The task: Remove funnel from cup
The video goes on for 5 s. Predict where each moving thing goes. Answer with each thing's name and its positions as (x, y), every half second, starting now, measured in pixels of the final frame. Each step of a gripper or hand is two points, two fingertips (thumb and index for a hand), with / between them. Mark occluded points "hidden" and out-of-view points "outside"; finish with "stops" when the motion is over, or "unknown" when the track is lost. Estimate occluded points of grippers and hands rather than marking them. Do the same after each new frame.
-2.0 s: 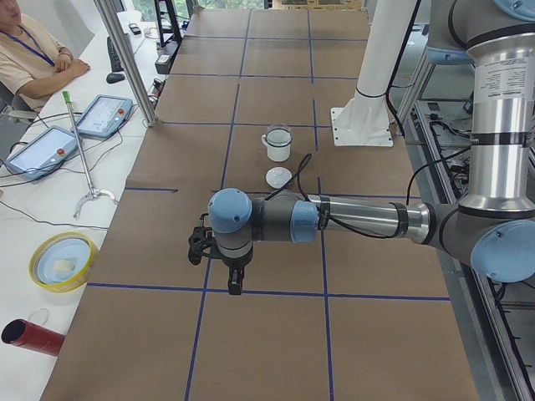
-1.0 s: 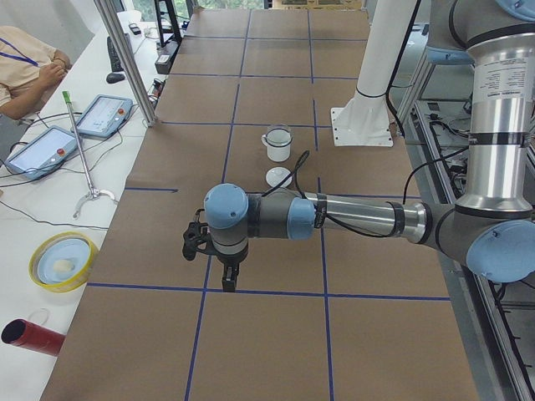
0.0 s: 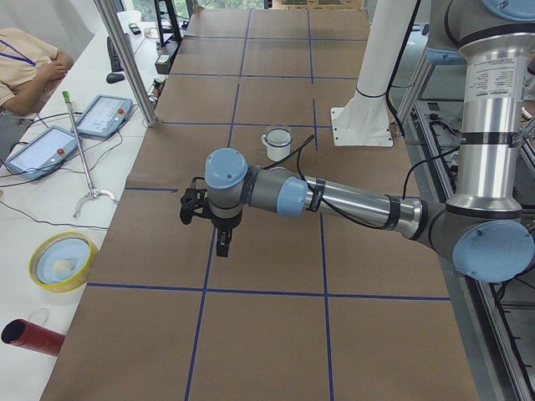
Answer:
clear glass funnel: (278, 136) (278, 136) (278, 136) (278, 136) (278, 136) (279, 136) (271, 129) (256, 118) (242, 108) (213, 123) (190, 144)
human hand on the right: (50, 62)/(43, 68) (49, 63)/(41, 69) (48, 63)/(39, 71) (49, 64)/(41, 73) (50, 64)/(41, 74) (42, 65)/(32, 75) (39, 66)/(28, 75) (40, 67)/(30, 75) (41, 67)/(31, 75) (41, 65)/(32, 73) (40, 63)/(33, 70)
robot's left gripper: (224, 250)/(229, 222) (230, 189)/(227, 167) (247, 149)/(240, 132) (269, 131)/(259, 118) (280, 133)/(271, 122) (279, 132)/(273, 126) (277, 128)/(276, 127) (274, 113)/(274, 113) (237, 98)/(236, 98) (194, 112)/(194, 112) (183, 134)/(183, 133)

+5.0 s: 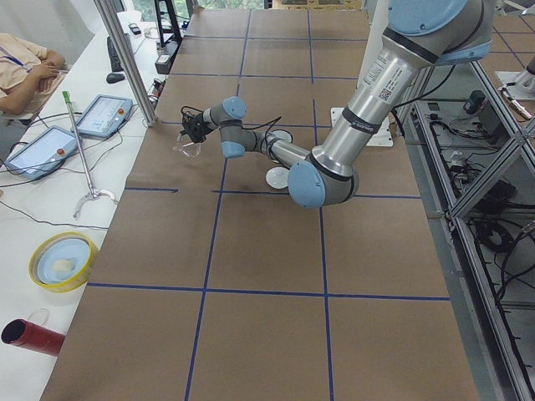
clear glass funnel: (188, 145) (192, 145) (196, 146) (201, 148) (206, 149) stops
human hand on the left: (48, 63)/(58, 69) (49, 64)/(59, 69) (44, 63)/(55, 68) (36, 61)/(45, 66) (27, 59)/(35, 64) (39, 64)/(48, 69) (48, 68)/(59, 73) stops
human hand on the right: (40, 63)/(33, 69) (42, 64)/(34, 71) (41, 67)/(36, 76) (39, 71)/(37, 82) (37, 75)/(38, 89) (40, 70)/(37, 82) (42, 67)/(36, 76) stops
robot's left gripper: (183, 134)/(183, 134) (185, 134)/(185, 134) (198, 136)/(197, 135) (203, 141)/(203, 140) (213, 146)/(205, 132) (240, 154)/(230, 135) (262, 173)/(251, 158) (270, 178)/(259, 164) (282, 176)/(273, 165) (285, 176)/(278, 166) (287, 179)/(280, 170)

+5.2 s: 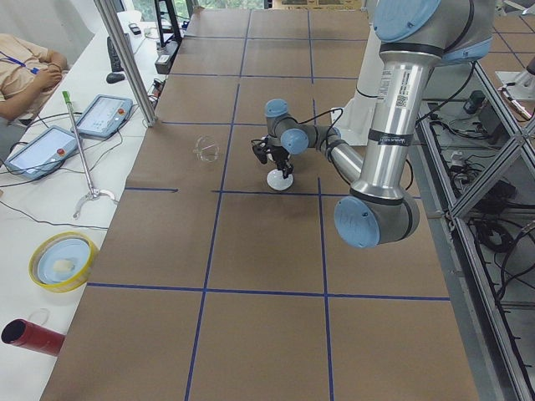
white round lid: (280, 180) (280, 180) (280, 180) (280, 180) (280, 180) (273, 163) (266, 145) (268, 139) (274, 137) stops
robot's left gripper: (287, 179)/(280, 171) (285, 178)/(281, 172) (284, 177)/(279, 171) (281, 179)/(276, 172) (281, 178)/(277, 173) (274, 161)/(270, 156) (265, 140)/(260, 135) (272, 136)/(267, 132) (277, 135)/(272, 131) stops

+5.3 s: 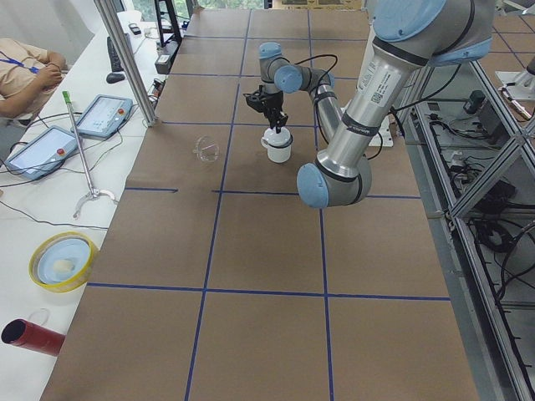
robot's left gripper: (279, 134)/(274, 130) (280, 134)/(275, 130) (282, 135)/(273, 128) (283, 135)/(271, 126) (283, 135)/(271, 126) (267, 136)/(257, 124) (234, 150)/(229, 134) (215, 185)/(218, 164) (226, 250)/(234, 222) (248, 282)/(253, 251) (239, 287)/(244, 256)

